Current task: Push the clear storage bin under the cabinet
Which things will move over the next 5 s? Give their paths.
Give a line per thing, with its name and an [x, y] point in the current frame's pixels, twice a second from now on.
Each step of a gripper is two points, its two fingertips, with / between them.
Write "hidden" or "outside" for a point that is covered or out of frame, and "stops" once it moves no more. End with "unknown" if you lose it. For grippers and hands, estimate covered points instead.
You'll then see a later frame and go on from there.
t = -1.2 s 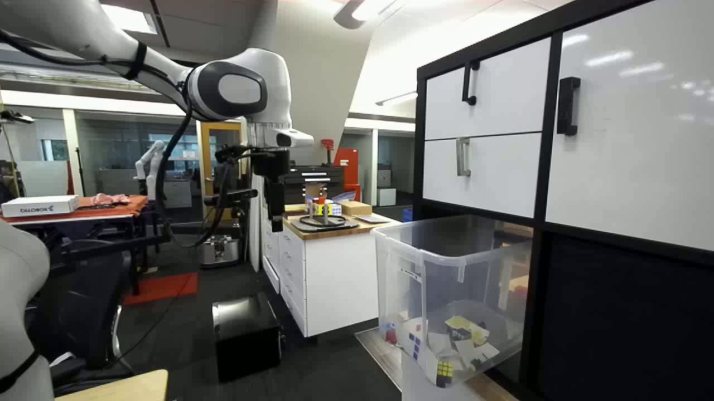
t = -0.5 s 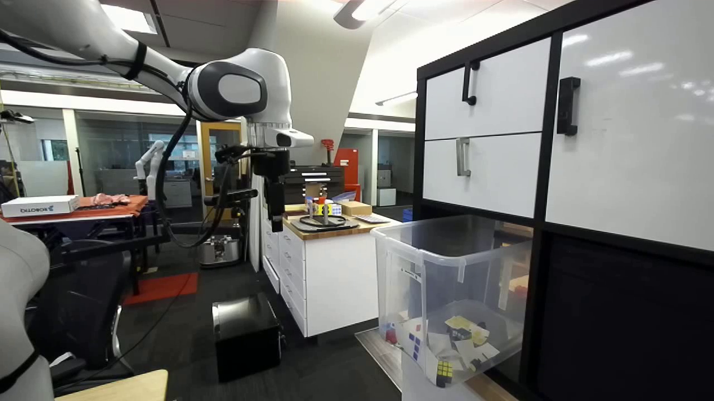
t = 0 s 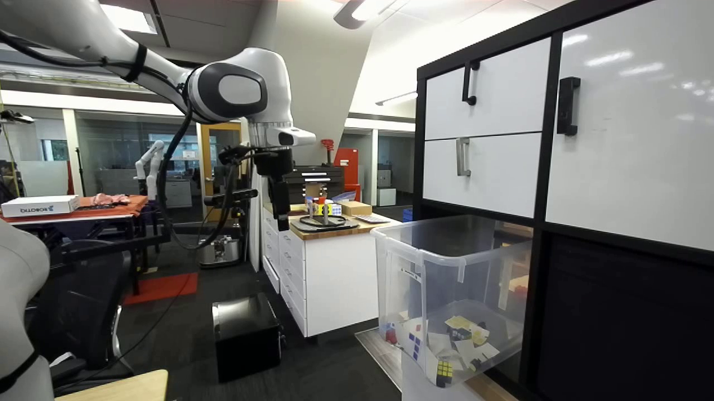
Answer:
clear plastic storage bin: [453, 295] [453, 295] [453, 295] [453, 295] [453, 295] [453, 295] [453, 295] [453, 295] [455, 294] [461, 292] [469, 289]
gripper: [284, 229]/[279, 218] [320, 242]/[311, 231] [368, 264]/[351, 252] [387, 264]/[366, 252] [385, 265]/[364, 253] [387, 271]/[365, 261] [405, 280]/[380, 270] [422, 298]/[394, 286] [433, 300]/[403, 289] [438, 296]/[408, 286] [448, 290]/[418, 282]

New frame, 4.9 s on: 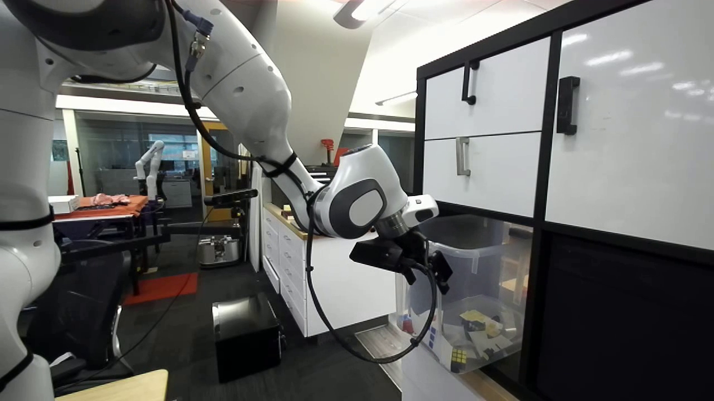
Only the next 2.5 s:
clear plastic storage bin: [466, 290] [475, 287] [482, 285] stops
gripper: [445, 292]/[414, 283] [458, 287]/[428, 279] [469, 284]/[438, 278] [469, 282]/[438, 277] [451, 283]/[422, 277] [426, 281]/[400, 276]

